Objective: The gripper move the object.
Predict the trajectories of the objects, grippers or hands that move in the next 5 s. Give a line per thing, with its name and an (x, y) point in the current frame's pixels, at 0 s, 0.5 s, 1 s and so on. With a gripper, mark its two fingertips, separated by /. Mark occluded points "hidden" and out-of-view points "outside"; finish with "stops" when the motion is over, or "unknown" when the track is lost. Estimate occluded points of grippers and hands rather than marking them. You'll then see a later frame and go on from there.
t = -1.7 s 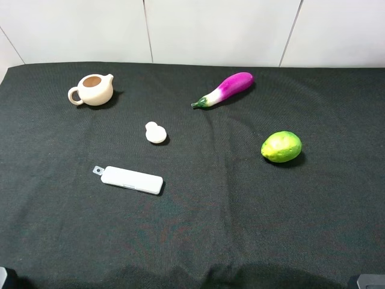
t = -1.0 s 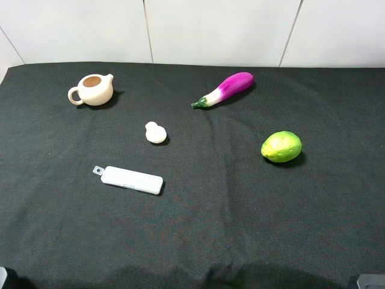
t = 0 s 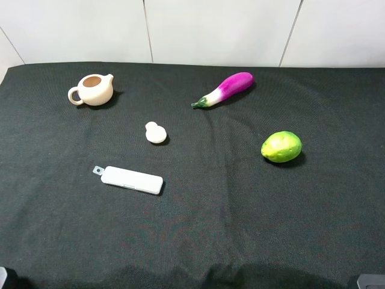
black robot gripper: outside outside outside outside outside outside outside outside (46, 103)/(17, 89) (101, 117)/(63, 100) (141, 132)/(109, 112)

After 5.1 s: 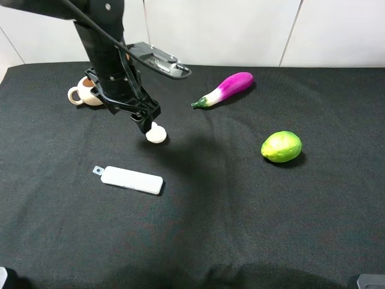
small white toy duck: (156, 132) (156, 132) (156, 132) (156, 132) (156, 132) (156, 133) (156, 133) (156, 133) (159, 110) (163, 86) (167, 66)
black robot gripper: (145, 133)/(114, 114) (154, 140)/(124, 123) (161, 144)/(132, 127) (165, 146)/(136, 130) (167, 149)/(142, 135) (166, 147)/(144, 136) (164, 146)/(146, 136) (163, 144)/(148, 136) (168, 121)/(151, 113) (173, 97)/(154, 88) (177, 77)/(157, 69)

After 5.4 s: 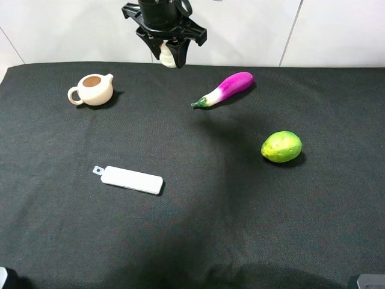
small white toy duck: (169, 55) (143, 47) (94, 64) (59, 92) (43, 128) (53, 149) (68, 154) (68, 164) (73, 162) stops
black robot gripper: (180, 67)/(159, 59) (154, 59)/(133, 53) (107, 75)/(85, 70) (73, 103)/(49, 98) (57, 139)/(33, 133) (65, 159)/(43, 153) (79, 164)/(59, 158) (80, 173)/(60, 168) (84, 171)/(64, 166) stops

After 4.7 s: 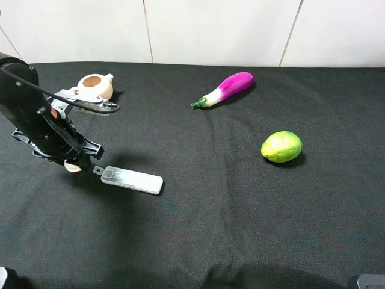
small white toy duck: (74, 161) (75, 161) (76, 165) (79, 166) stops
black robot gripper: (85, 170)/(65, 165) (87, 170)/(66, 165) (88, 173)/(67, 168) (90, 173)/(70, 169) (90, 175)/(70, 171) (91, 176)/(68, 172) (96, 178)/(62, 172) (94, 172)/(58, 166) (84, 154)/(46, 149) (50, 134)/(12, 130) outside

